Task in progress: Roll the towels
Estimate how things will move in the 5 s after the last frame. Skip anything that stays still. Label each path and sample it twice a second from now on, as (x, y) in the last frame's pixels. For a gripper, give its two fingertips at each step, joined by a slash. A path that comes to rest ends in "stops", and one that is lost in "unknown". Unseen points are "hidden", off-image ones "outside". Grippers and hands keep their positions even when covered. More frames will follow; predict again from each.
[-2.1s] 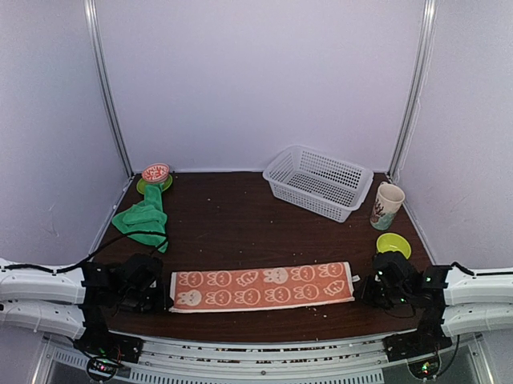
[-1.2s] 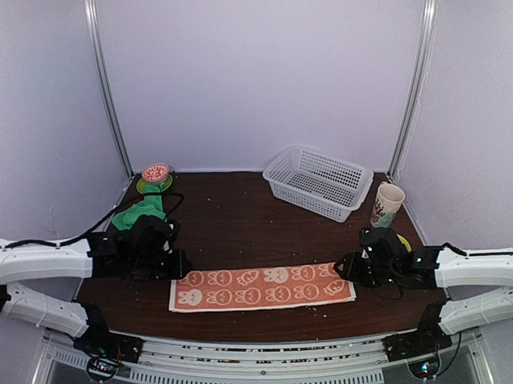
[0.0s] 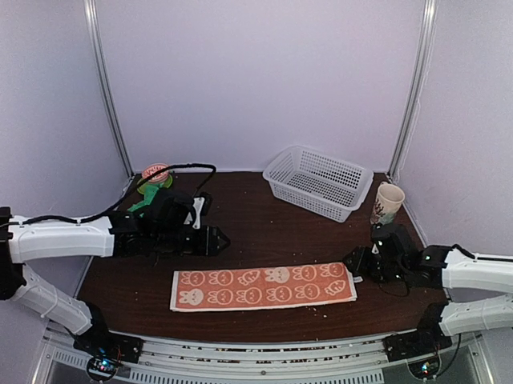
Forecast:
orange bunny-patterned towel: (263, 287) (261, 287) (259, 287) (261, 287) (278, 286) (282, 286) (286, 283) (284, 281) (271, 282) (258, 285) (248, 288)
robot's left gripper: (215, 243)/(229, 243) (266, 254)/(278, 256) (269, 260)/(279, 261) (268, 269)/(278, 271) (271, 266)/(281, 267) (268, 268)/(277, 270) (246, 256)/(257, 258) (217, 261)/(228, 262) (198, 262)/(208, 262) (176, 262)/(185, 260) (170, 268)/(179, 266)
robot's right gripper: (344, 260)/(357, 266) (354, 286)/(365, 292) (344, 291)/(352, 296) (347, 295)/(347, 295) (371, 280)/(372, 280) (372, 273)/(372, 273) (373, 259)/(373, 259) (362, 245)/(362, 245) (319, 243)/(319, 243) (266, 255)/(266, 255) (234, 271)/(234, 271)

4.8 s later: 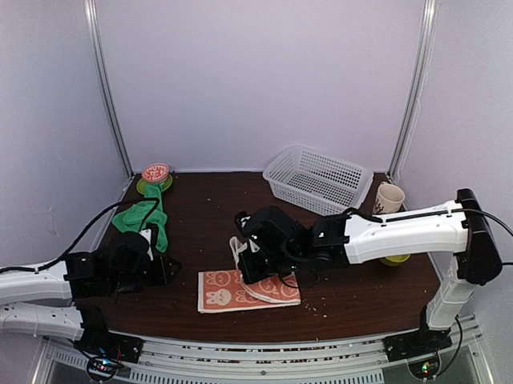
robot's left gripper: (171, 267)/(180, 265) (167, 270)/(176, 268) (166, 272)/(175, 270) (165, 273)/(174, 271) (164, 273)/(174, 271) (225, 268)/(231, 268) (224, 299)/(226, 300) (218, 309)/(219, 309) (208, 288)/(220, 289) (221, 263)/(230, 264) (212, 273)/(218, 274)
robot's right gripper: (240, 266)/(240, 266) (226, 280)/(226, 279) (213, 282)/(213, 282) (209, 291)/(209, 291) (199, 291)/(219, 283) (278, 268)/(293, 267) (263, 266)/(273, 266) (273, 266)/(283, 266) (272, 240)/(289, 242) (288, 278)/(302, 282) (281, 284)/(290, 288)

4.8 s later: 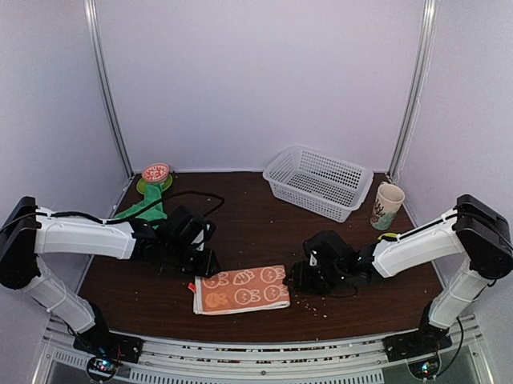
orange bunny-patterned towel: (242, 290) (268, 287) (293, 285) (307, 281) (306, 280) (301, 281) stops
robot's left gripper: (212, 270)/(220, 270) (211, 275)/(217, 276) (246, 261)/(253, 263) (278, 261)/(284, 263) (278, 262)/(283, 263) (279, 266)/(284, 266) (280, 266)/(285, 267) (296, 257)/(301, 257) (310, 254)/(314, 253) (318, 259)/(322, 258) (313, 262)/(317, 261)
robot's right gripper: (283, 283)/(296, 287) (285, 287)/(286, 287) (334, 283)/(335, 283) (350, 273)/(350, 273) (341, 259)/(341, 259) (325, 266)/(325, 266) (317, 276)/(317, 275) (310, 279)/(316, 277) (308, 279)/(317, 277) (308, 279)/(317, 278) (312, 272)/(327, 269)

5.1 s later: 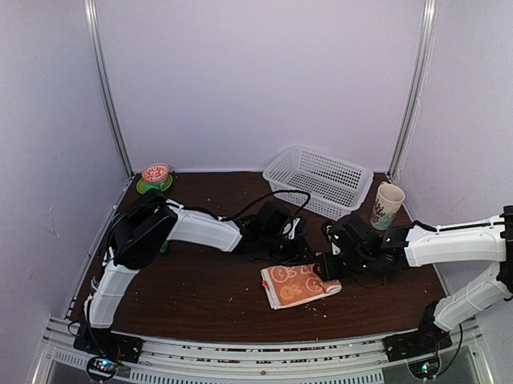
robot's left gripper: (313, 261)/(317, 260) (312, 262)/(315, 261) (307, 268)/(311, 267) (301, 271)/(305, 271) (302, 273)/(305, 272) (301, 273)/(304, 272) (298, 275)/(302, 274) (297, 275)/(300, 274) (289, 272)/(296, 270) (309, 260)/(314, 258) (312, 271)/(315, 270)
robot's right gripper: (314, 269)/(329, 266) (327, 277)/(340, 277) (322, 275)/(335, 276) (328, 277)/(342, 279) (332, 278)/(346, 281) (328, 271)/(342, 274) (316, 275)/(327, 277) (314, 278)/(316, 279) (321, 278)/(323, 278) stops

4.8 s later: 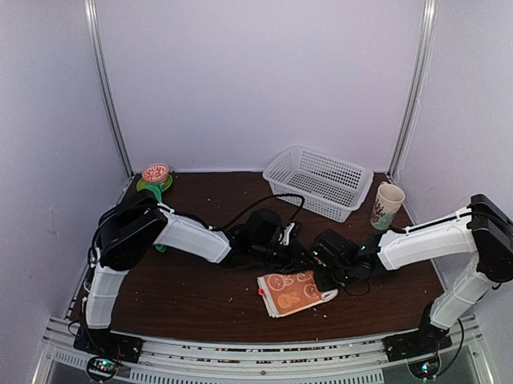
robot's left gripper: (313, 267)/(317, 265) (309, 274)/(311, 274) (306, 276)/(307, 276) (300, 279)/(301, 278) (310, 265)/(311, 265) (310, 272)/(311, 272) (308, 274)/(308, 274) (307, 275)/(308, 275) (305, 278)/(308, 277) stops
robot's right gripper: (320, 279)/(322, 278) (321, 277)/(323, 277) (317, 277)/(319, 276) (320, 277)/(322, 276) (319, 277)/(321, 276) (319, 277)/(321, 277) (316, 279)/(319, 278) (311, 278)/(316, 276) (307, 278)/(308, 277) (308, 280)/(322, 275) (319, 280)/(340, 278)

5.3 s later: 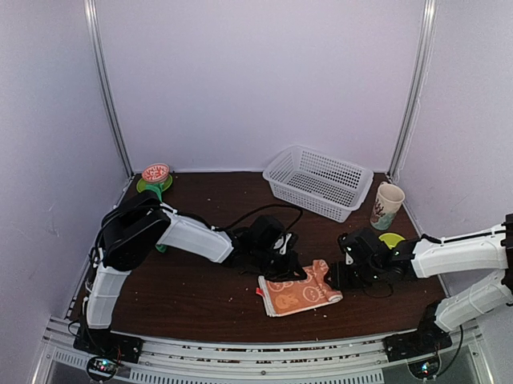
robot's left gripper: (305, 278)/(306, 278) (308, 267)/(310, 266) (321, 263)/(322, 263) (317, 271)/(318, 270) (316, 273)/(317, 273) (315, 274)/(316, 273) (306, 268)/(308, 267) (280, 283)/(283, 282) (278, 283)/(281, 282) (278, 283)/(281, 282) (287, 268)/(289, 267)
robot's right gripper: (324, 279)/(340, 279) (321, 281)/(336, 281) (321, 281)/(337, 280) (324, 278)/(341, 280) (322, 287)/(335, 290) (330, 287)/(331, 287) (336, 281)/(338, 280) (330, 281)/(332, 280) (319, 288)/(324, 284) (311, 297)/(323, 286) (300, 305)/(314, 292)

